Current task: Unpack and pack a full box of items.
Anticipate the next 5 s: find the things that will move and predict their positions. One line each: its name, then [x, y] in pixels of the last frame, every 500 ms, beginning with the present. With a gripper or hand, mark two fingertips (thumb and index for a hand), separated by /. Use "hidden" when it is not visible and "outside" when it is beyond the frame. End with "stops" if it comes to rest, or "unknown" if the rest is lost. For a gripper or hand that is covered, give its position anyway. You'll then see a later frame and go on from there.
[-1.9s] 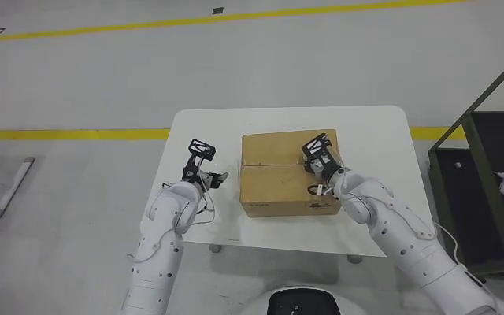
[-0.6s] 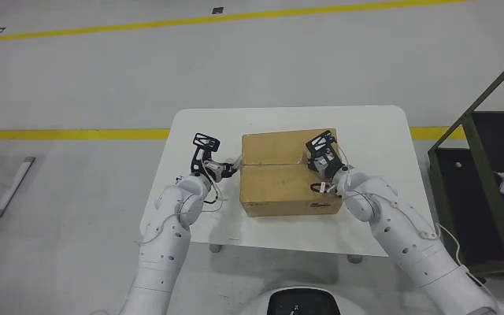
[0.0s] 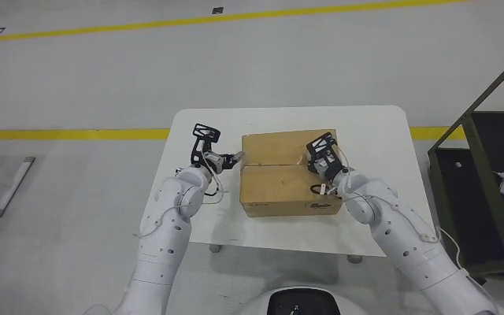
robot's left gripper: [208, 143]/[246, 156] [210, 130]/[249, 145] [226, 113]/[267, 132] [263, 112]/[301, 142] [296, 113]/[331, 149] [249, 109]/[290, 138] [186, 138]/[210, 145] [169, 157]/[170, 157] [149, 156]/[191, 160] stops
robot's right gripper: [305, 151]/[306, 150] [307, 153]/[307, 153] [324, 144]/[324, 144] [385, 130]/[386, 130] [397, 139]/[410, 139] [386, 137]/[421, 137] [338, 134]/[355, 129] [287, 149]/[287, 148] [265, 157]/[266, 156] [247, 154]/[248, 154] [258, 153]/[258, 153]

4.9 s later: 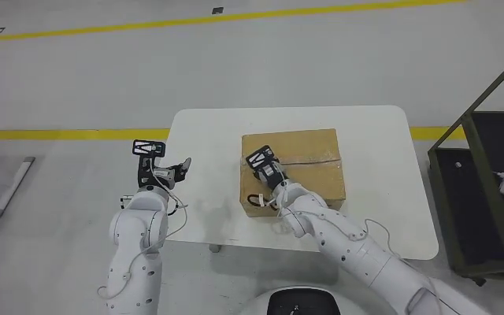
brown cardboard box: [291, 172] [291, 172] [291, 172] [291, 172] [291, 172] [291, 172] [291, 172] [291, 172] [291, 172] [280, 174] [277, 174]
robot's left gripper: [145, 157]/[193, 162] [145, 157]/[193, 162] [145, 157]/[193, 162] [145, 158]/[193, 162] [136, 158]/[185, 160] [117, 166]/[167, 162] [125, 162]/[175, 160] [137, 156]/[186, 157] [148, 155]/[196, 158] [158, 160]/[199, 161] [193, 170]/[194, 170]
robot's right gripper: [254, 154]/[255, 154] [278, 152]/[278, 152] [308, 151]/[309, 151] [329, 148]/[329, 148] [332, 135]/[333, 135] [242, 141]/[242, 140] [281, 145]/[281, 145] [327, 147]/[327, 146] [382, 146]/[382, 146] [335, 155]/[335, 155] [381, 160]/[381, 160]

